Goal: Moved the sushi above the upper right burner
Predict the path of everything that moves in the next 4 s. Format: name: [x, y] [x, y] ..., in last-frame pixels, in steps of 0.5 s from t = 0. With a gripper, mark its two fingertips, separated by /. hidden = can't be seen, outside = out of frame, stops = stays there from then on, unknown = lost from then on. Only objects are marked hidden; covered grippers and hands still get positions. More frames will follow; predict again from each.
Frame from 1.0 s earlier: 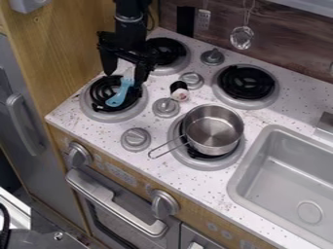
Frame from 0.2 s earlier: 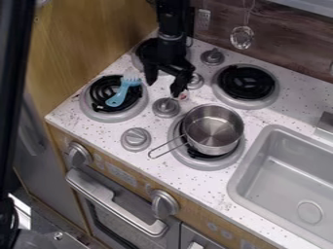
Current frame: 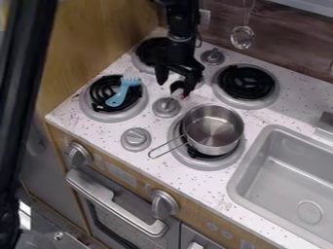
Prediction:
toy sushi roll: [180, 91] [179, 90] [179, 89] [192, 79] [224, 73] [242, 69] [247, 72] [269, 60] [267, 60]
black robot gripper: [161, 85]/[185, 96] [165, 88]/[187, 98] [169, 97]/[184, 103] [184, 88]/[198, 96] [215, 82]/[228, 90] [232, 78]/[245, 85] [226, 82]/[249, 94] [209, 80]/[232, 97] [196, 84]/[221, 101]

